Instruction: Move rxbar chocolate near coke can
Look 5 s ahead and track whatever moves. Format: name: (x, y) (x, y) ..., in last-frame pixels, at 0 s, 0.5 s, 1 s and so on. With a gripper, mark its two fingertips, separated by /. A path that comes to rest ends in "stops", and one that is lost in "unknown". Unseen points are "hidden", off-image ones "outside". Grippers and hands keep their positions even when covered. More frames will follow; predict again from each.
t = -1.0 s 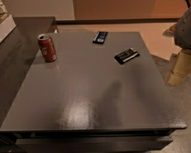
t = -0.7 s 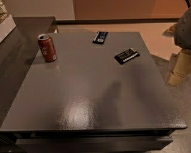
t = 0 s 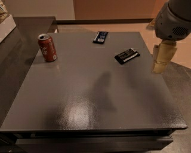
black rxbar chocolate bar: (127, 56) (127, 56) (127, 56) (127, 56) (127, 56) (127, 56) (127, 56) (127, 56) (125, 55) (123, 51) (123, 51)
robot gripper with tan fingers: (155, 73)/(147, 28) (139, 65)/(129, 28) (129, 61)/(116, 29) (130, 61)/(114, 32) (133, 60)/(116, 35) (135, 61)/(118, 36) (136, 61)/(118, 38) (135, 60)/(122, 43) (133, 56)/(125, 48) (130, 53)/(126, 46) (130, 53)/(126, 46)

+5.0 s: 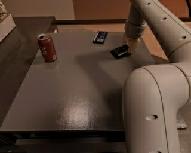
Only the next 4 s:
black rxbar chocolate bar: (123, 51) (119, 50) (106, 45) (93, 48) (81, 53) (73, 57) (67, 59) (65, 59) (63, 61)
robot gripper with tan fingers: (130, 53)/(126, 46) (126, 52)/(122, 45) (114, 49)/(110, 42) (102, 52)/(98, 45) (91, 57)/(88, 49) (82, 61)/(80, 53) (76, 62)/(74, 54) (73, 62)/(72, 55) (70, 64)/(70, 56)

